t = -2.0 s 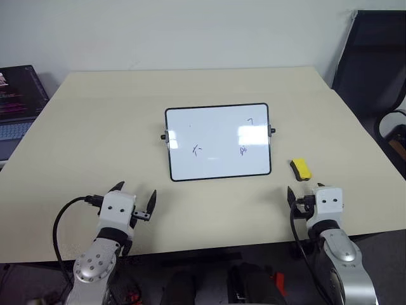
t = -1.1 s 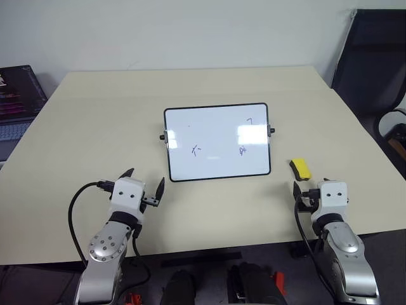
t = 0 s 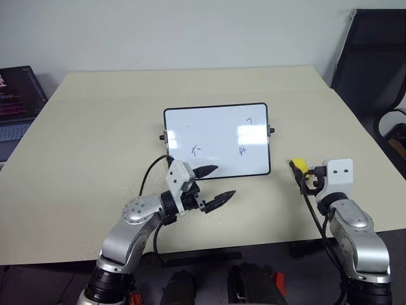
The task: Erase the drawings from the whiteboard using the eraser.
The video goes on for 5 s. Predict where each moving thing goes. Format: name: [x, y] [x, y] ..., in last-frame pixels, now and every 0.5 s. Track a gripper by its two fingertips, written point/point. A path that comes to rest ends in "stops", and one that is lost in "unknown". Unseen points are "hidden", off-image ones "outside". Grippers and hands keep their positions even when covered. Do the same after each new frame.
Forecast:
yellow and black eraser: [301, 170] [301, 170] [301, 170] [301, 170] [301, 170] [300, 168] [299, 164] [289, 152] [270, 145] [251, 138] [246, 141]
left gripper: [218, 166]/[236, 191] [225, 175]/[239, 200] [224, 175]/[238, 200] [223, 174]/[237, 199] [221, 172]/[236, 197] [220, 170]/[236, 194] [217, 167]/[234, 189] [208, 162]/[227, 181] [208, 161]/[227, 180] [209, 157]/[227, 176] [212, 152]/[231, 172]
right gripper: [294, 169]/[324, 167] [292, 166]/[320, 165] [289, 165]/[317, 163] [287, 165]/[314, 162] [285, 166]/[312, 162] [291, 166]/[307, 163] [291, 163]/[306, 160] [281, 152]/[296, 148] [262, 146]/[276, 140] [244, 140]/[257, 133] [240, 144]/[252, 137]

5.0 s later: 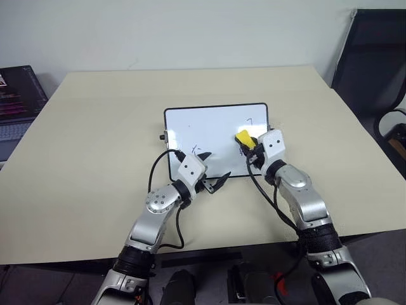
yellow and black eraser: [246, 141] [254, 158] [246, 140] [247, 153] [261, 163] [263, 149] [265, 137] [260, 135] [256, 134] [258, 140] [255, 124]
left gripper: [212, 152]/[231, 172] [211, 151]/[230, 169] [212, 150]/[232, 169] [209, 151]/[228, 169] [208, 149]/[228, 168] [214, 142]/[234, 160] [220, 132]/[241, 151] [221, 133]/[242, 152] stops
right gripper: [240, 144]/[252, 137] [248, 161]/[259, 153] [240, 142]/[252, 135] [242, 156]/[253, 149] [256, 166]/[266, 159] [258, 152]/[269, 145] [259, 139]/[271, 132] [254, 138]/[267, 131] [250, 137]/[263, 130] [252, 142]/[264, 136] [249, 127]/[262, 121]

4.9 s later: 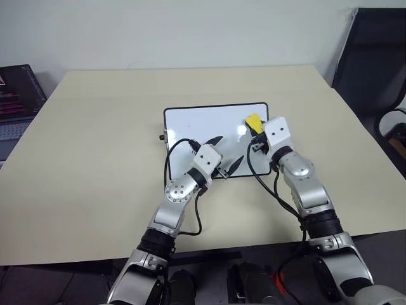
yellow and black eraser: [255, 125] [255, 123] [254, 123] [253, 124] [252, 129] [253, 133] [252, 122] [255, 135] [257, 146] [254, 147] [229, 143]
left gripper: [223, 136]/[244, 155] [221, 135]/[242, 154] [221, 135]/[242, 154] [221, 135]/[242, 154] [220, 135]/[241, 154] [221, 135]/[242, 154] [219, 135]/[241, 153] [217, 138]/[239, 156] [210, 149]/[232, 164] [183, 164]/[208, 175] [174, 164]/[200, 175]
right gripper: [249, 128]/[262, 121] [249, 126]/[262, 120] [248, 127]/[261, 120] [247, 127]/[260, 120] [247, 132]/[259, 125] [247, 136]/[260, 130] [246, 125]/[259, 119] [249, 137]/[261, 131] [250, 148]/[262, 140] [247, 149]/[259, 141] [222, 147]/[233, 137]

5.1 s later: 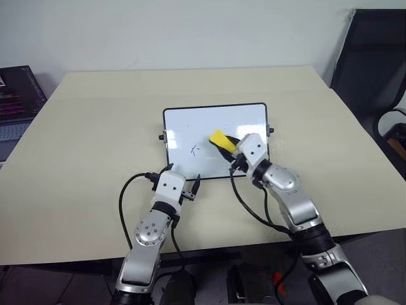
yellow and black eraser: [223, 142] [199, 135] [195, 149] [201, 146] [207, 142] [203, 147] [211, 156] [206, 144] [212, 150] [221, 154] [261, 152]
left gripper: [173, 163]/[199, 174] [167, 163]/[193, 173] [166, 158]/[193, 167] [167, 156]/[194, 165] [167, 156]/[195, 165] [167, 155]/[194, 164] [168, 155]/[195, 164] [171, 152]/[197, 163] [166, 155]/[193, 165] [163, 155]/[190, 164] [197, 155]/[219, 171]
right gripper: [216, 146]/[226, 136] [194, 140]/[204, 129] [192, 153]/[200, 143] [197, 151]/[205, 140] [202, 147]/[211, 136] [199, 152]/[207, 141] [207, 161]/[215, 150] [201, 149]/[209, 139] [208, 155]/[216, 143] [218, 159]/[226, 148] [256, 157]/[267, 147]

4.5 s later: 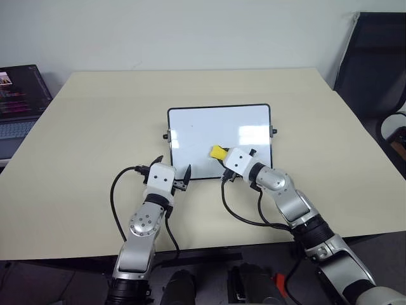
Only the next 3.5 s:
yellow and black eraser: [221, 154] [261, 152] [300, 149] [306, 161] [303, 167] stops
left gripper: [163, 155]/[190, 164] [197, 155]/[219, 171] [232, 156]/[249, 179] [239, 168]/[251, 194] [239, 169]/[250, 195] [239, 170]/[249, 196] [223, 156]/[239, 180] [140, 170]/[168, 179]
right gripper: [218, 159]/[226, 148] [256, 157]/[267, 147] [294, 154]/[308, 146] [300, 164]/[313, 157] [296, 167]/[310, 161] [287, 165]/[315, 159] [296, 151]/[325, 147] [299, 168]/[334, 165]

